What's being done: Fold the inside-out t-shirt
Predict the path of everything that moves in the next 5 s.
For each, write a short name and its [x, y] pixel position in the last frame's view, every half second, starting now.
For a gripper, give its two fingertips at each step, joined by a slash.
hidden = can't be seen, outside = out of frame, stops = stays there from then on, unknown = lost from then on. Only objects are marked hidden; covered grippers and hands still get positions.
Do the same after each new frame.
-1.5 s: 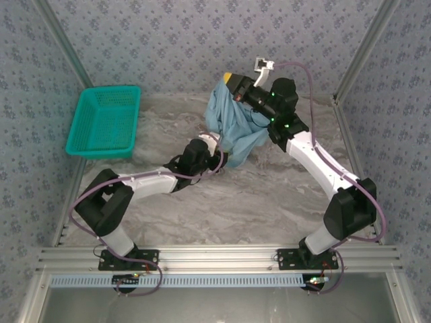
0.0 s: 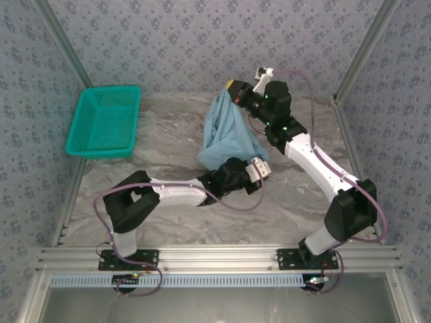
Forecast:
light blue t-shirt: [230, 136] [233, 141] [235, 145] [237, 146] [237, 140] [238, 134] [226, 125] [215, 121] [235, 147] [251, 164] [254, 168]
robot's left gripper: [268, 170]/[268, 171] [240, 171]/[248, 185] [202, 124]/[217, 131] [216, 125]/[228, 129] [212, 111]/[212, 111] [184, 72]/[184, 72] [177, 91]/[177, 91] [183, 85]/[183, 85] [248, 137]/[248, 138] [261, 180]/[264, 190] [248, 151]/[258, 158]
robot's right gripper: [229, 83]/[229, 83] [241, 73]/[241, 73] [240, 89]/[241, 88] [240, 92]/[240, 92] [254, 75]/[254, 75] [270, 52]/[271, 52] [247, 58]/[247, 58] [254, 63]/[255, 63] [268, 87]/[269, 87] [290, 149]/[291, 149] [301, 147]/[301, 147]

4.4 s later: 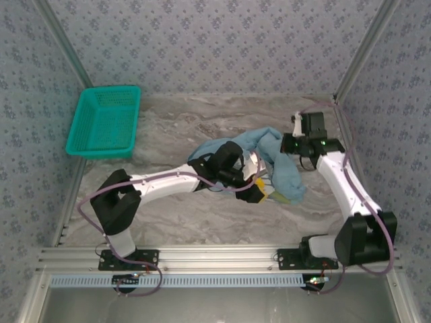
light blue t-shirt: [251, 164] [253, 167] [245, 166] [236, 166] [231, 170] [226, 174] [225, 165] [223, 125] [190, 110] [177, 105] [157, 82]
robot's left gripper: [263, 186]/[266, 196] [249, 148]/[259, 156] [225, 165]/[225, 165] [209, 177]/[214, 180] [218, 158]/[229, 166] [223, 169]/[230, 176] [226, 164]/[226, 164] [182, 80]/[182, 80] [128, 32]/[128, 32] [139, 1]/[139, 1] [75, 16]/[75, 16]
robot's right gripper: [285, 142]/[285, 142] [301, 148]/[301, 149] [302, 117]/[303, 117] [277, 137]/[291, 139] [263, 162]/[275, 164] [265, 162]/[275, 163] [270, 154]/[270, 154] [283, 71]/[283, 71] [254, 64]/[254, 64] [266, 52]/[267, 52] [211, 66]/[211, 65]

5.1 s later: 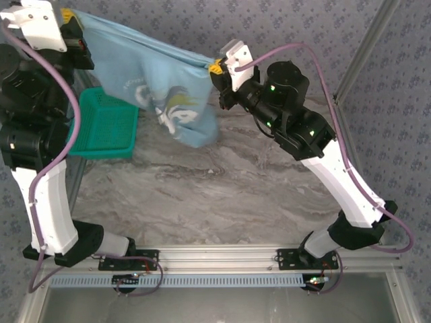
light blue t-shirt: [154, 77] [201, 118] [257, 132] [233, 141] [215, 150] [225, 157] [235, 165] [239, 168] stops
robot's left gripper: [68, 12]/[68, 12] [176, 15]/[176, 15] [217, 60]/[217, 60] [138, 6]/[138, 6] [269, 135]/[269, 135] [272, 139]/[272, 139] [258, 123]/[258, 123] [260, 118]/[260, 118] [234, 134]/[247, 137] [245, 153]/[257, 158] [239, 161]/[251, 164]
robot's right gripper: [213, 65]/[214, 65] [263, 55]/[264, 54] [290, 85]/[290, 85] [255, 62]/[255, 62] [295, 92]/[303, 92] [299, 135]/[316, 138] [258, 162]/[271, 160] [270, 156]/[270, 156] [278, 151]/[278, 151] [283, 153]/[283, 153] [283, 158]/[293, 161]

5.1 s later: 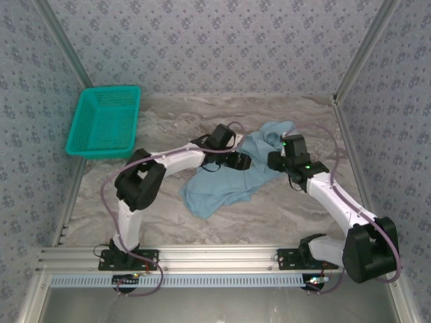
light blue t-shirt: [239, 168] [239, 168] [233, 172] [228, 176] [223, 179] stops
robot's left gripper: [235, 161]/[248, 164] [223, 163]/[237, 165] [259, 169]/[269, 175] [234, 171]/[234, 171] [214, 187]/[223, 195] [243, 170]/[250, 180] [240, 174]/[242, 177] [243, 167]/[243, 167] [242, 162]/[242, 162] [242, 162]/[242, 162] [232, 156]/[236, 157]
robot's right gripper: [273, 157]/[286, 158] [264, 158]/[270, 156] [280, 140]/[281, 140] [283, 141]/[284, 142] [268, 157]/[268, 157] [267, 158]/[267, 158] [269, 157]/[269, 157] [267, 150]/[277, 151] [245, 177]/[251, 175] [241, 171]/[245, 169] [252, 163]/[252, 163]

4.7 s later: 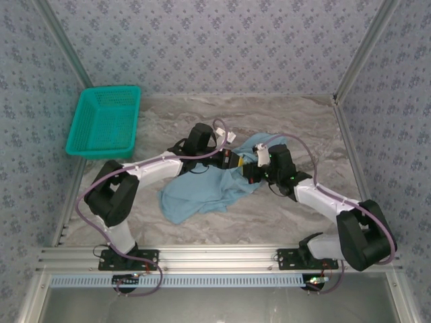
robot's left gripper: [242, 162]/[242, 162] [224, 158]/[231, 159] [232, 161]/[240, 167] [243, 152]/[243, 152] [223, 170]/[223, 170] [217, 176]/[217, 176] [219, 173]/[219, 173] [219, 174]/[219, 174] [211, 168]/[214, 170] [222, 163]/[226, 167] [229, 155]/[235, 160]
robot's right gripper: [242, 168]/[243, 168] [252, 157]/[252, 157] [258, 141]/[258, 141] [265, 137]/[265, 138] [261, 150]/[261, 150] [262, 164]/[266, 168] [246, 169]/[254, 172] [244, 167]/[248, 168] [252, 144]/[252, 145] [246, 139]/[246, 139] [245, 138]/[245, 138]

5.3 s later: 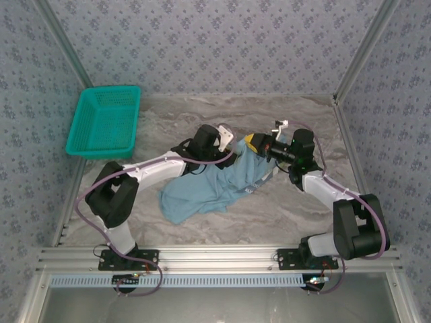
robot's left gripper: [228, 151]/[235, 155] [240, 153]/[240, 153] [233, 163]/[233, 163] [215, 156]/[215, 156] [217, 164]/[224, 168] [222, 162]/[230, 168] [226, 167]/[226, 167] [218, 172]/[218, 173] [216, 172]/[223, 179] [233, 163]/[240, 177] [240, 162]/[243, 170]
robot's right gripper: [245, 139]/[245, 139] [249, 139]/[249, 139] [256, 142]/[257, 142] [250, 153]/[250, 153] [243, 153]/[243, 153] [249, 143]/[250, 143] [256, 141]/[256, 141] [261, 143]/[261, 143] [255, 149]/[255, 149] stops

